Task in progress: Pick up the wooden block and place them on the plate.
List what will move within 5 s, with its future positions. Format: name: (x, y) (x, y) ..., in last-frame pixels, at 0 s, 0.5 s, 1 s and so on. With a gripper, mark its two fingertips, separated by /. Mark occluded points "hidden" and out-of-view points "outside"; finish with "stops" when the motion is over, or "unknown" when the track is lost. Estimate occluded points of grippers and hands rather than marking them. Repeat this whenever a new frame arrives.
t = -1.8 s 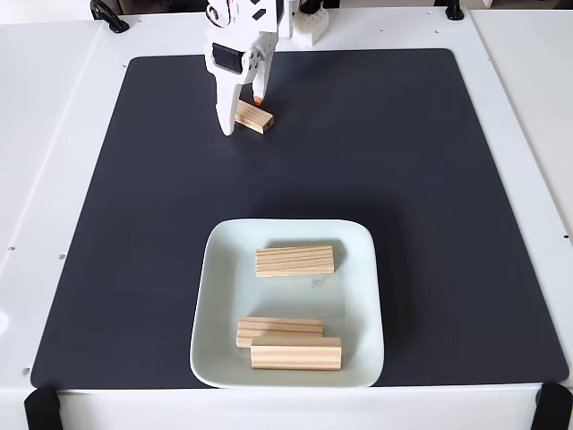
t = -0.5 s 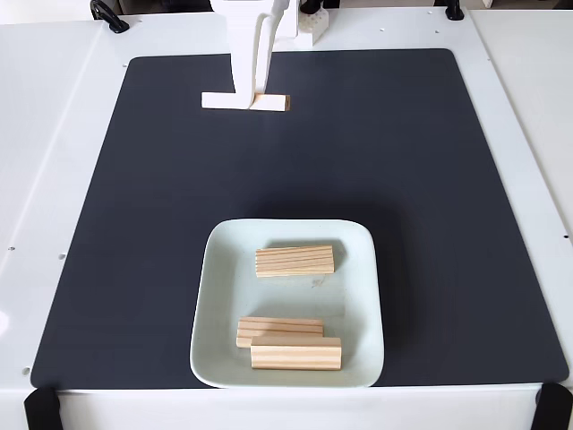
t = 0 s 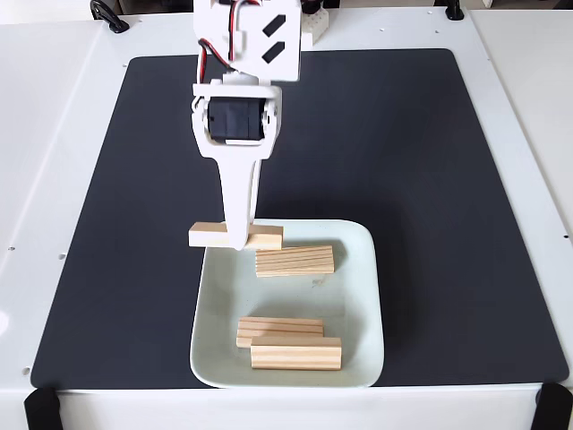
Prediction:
wooden block: (235, 236) (267, 280) (296, 279) (295, 299) stops
gripper: (245, 239)/(241, 244) (273, 280)/(273, 288) (302, 280)/(303, 289) (294, 262)/(295, 302) (312, 108)/(313, 105) outside (283, 32)/(283, 32) (283, 101)/(283, 101) stops

